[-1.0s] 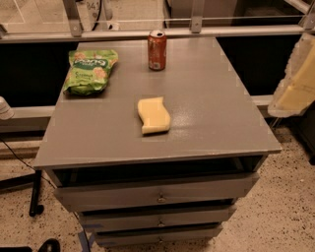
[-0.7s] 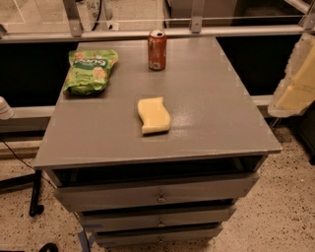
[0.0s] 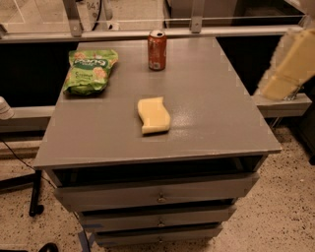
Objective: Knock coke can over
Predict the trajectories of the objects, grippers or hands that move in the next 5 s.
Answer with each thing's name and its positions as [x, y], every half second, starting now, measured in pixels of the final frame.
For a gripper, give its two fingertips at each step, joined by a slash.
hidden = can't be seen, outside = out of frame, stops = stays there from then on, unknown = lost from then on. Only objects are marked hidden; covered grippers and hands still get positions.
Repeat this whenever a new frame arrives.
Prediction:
robot gripper: [259, 97]/[310, 0] [221, 75]/[264, 0] [198, 68]/[234, 4] [184, 65]/[215, 10] [177, 65]/[209, 18] [171, 65]/[203, 23] [166, 62]/[197, 25] [162, 59]/[191, 27] [154, 59]/[182, 30] [149, 58]/[166, 34] [147, 55]/[154, 42]

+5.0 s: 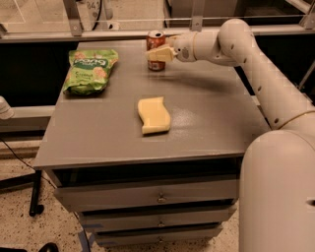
red coke can: [156, 51] [160, 49] [163, 49] [166, 51] [169, 52] [170, 62] [171, 71] [168, 69] [164, 67] [159, 78] [157, 77]
robot gripper: [147, 55]/[154, 42] [151, 52]/[157, 40] [156, 54]/[159, 41] [160, 59]/[161, 45] [165, 63]/[162, 48] [169, 72]/[163, 56] [173, 81]/[165, 63] [169, 80]/[161, 62] [165, 79]/[157, 61] [174, 85]/[153, 46] [178, 84]/[159, 39]

